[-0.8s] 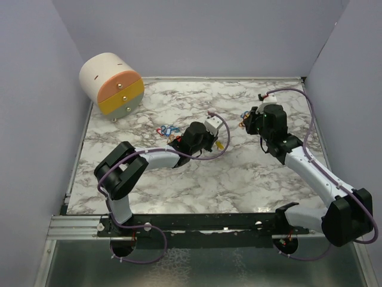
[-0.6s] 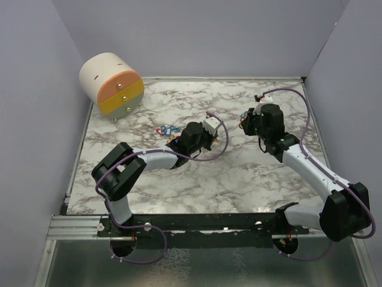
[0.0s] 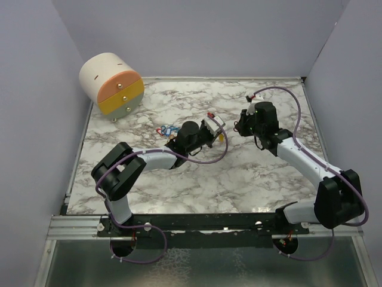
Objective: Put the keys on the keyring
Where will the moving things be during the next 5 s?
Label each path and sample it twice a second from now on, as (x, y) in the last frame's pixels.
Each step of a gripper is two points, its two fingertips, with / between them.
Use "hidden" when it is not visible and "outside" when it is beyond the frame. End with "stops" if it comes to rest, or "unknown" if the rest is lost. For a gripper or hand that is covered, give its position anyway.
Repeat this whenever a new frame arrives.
yellow-tagged key: (221, 137) (224, 136) (225, 135) hidden (226, 138) (231, 137) (233, 137) (231, 136) (232, 133) stops
red carabiner keyring: (236, 126) (233, 127) (231, 127) (230, 127) (230, 127) (231, 127) (231, 127) (231, 126) (231, 125) stops
robot's left gripper: (223, 130)/(223, 130) (228, 126)/(228, 127) (229, 128)/(229, 128) (229, 127)/(229, 127) (230, 129)/(230, 130) (231, 131)/(231, 131) (225, 130)/(225, 130) (221, 125)/(225, 129) (213, 135)/(225, 150) (219, 129)/(233, 144) (222, 123)/(236, 135)
robot's right gripper: (236, 126)/(237, 126) (231, 128)/(232, 127) (230, 128)/(231, 127) (229, 128)/(230, 127) (229, 128)/(230, 127) (230, 127)/(231, 127) (231, 127)/(232, 126) (231, 126)/(232, 126) (231, 125)/(232, 125) (229, 124)/(230, 124) (228, 123)/(229, 123)

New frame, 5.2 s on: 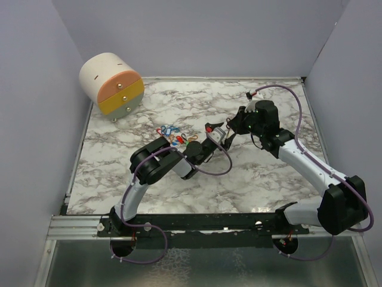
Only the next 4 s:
yellow-tagged key: (229, 133) (228, 132) (225, 135) (222, 137) (221, 137) (228, 138) stops
red carabiner keyring: (229, 123) (229, 124) (227, 133) (224, 138) (223, 138) (227, 132) stops
robot's left gripper: (224, 123)/(236, 132) (230, 128)/(230, 128) (224, 136)/(225, 136) (223, 134)/(223, 135) (217, 131)/(222, 135) (212, 128)/(222, 135) (190, 122)/(209, 132) (183, 147)/(199, 158) (183, 151)/(198, 163)
robot's right gripper: (228, 123)/(229, 123) (228, 124)/(229, 124) (228, 123)/(233, 123) (227, 122)/(240, 121) (233, 118)/(249, 119) (237, 117)/(254, 118) (247, 123)/(266, 129) (241, 150)/(257, 153) (239, 164)/(253, 165)

